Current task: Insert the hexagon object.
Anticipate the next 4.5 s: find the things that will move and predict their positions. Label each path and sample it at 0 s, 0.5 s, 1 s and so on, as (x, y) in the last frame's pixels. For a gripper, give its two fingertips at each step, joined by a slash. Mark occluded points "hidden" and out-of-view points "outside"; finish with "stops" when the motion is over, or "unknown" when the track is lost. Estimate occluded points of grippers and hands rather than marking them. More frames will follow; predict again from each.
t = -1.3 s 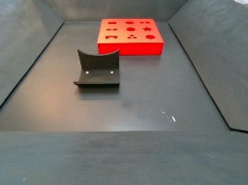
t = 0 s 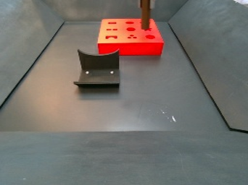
brown hexagonal peg: (145, 13) (154, 14) (155, 16) (154, 19) (151, 25) (152, 34) (152, 37) (151, 37) (150, 37) (149, 37)
robot gripper: (140, 7)/(152, 8) (149, 8)/(160, 10) (150, 9)/(161, 12) (149, 13)/(160, 16) (147, 18)/(157, 21) (147, 28)/(157, 31) (148, 31)/(158, 34) (147, 32)/(157, 34) (146, 32)/(155, 35) (145, 32)/(155, 35)

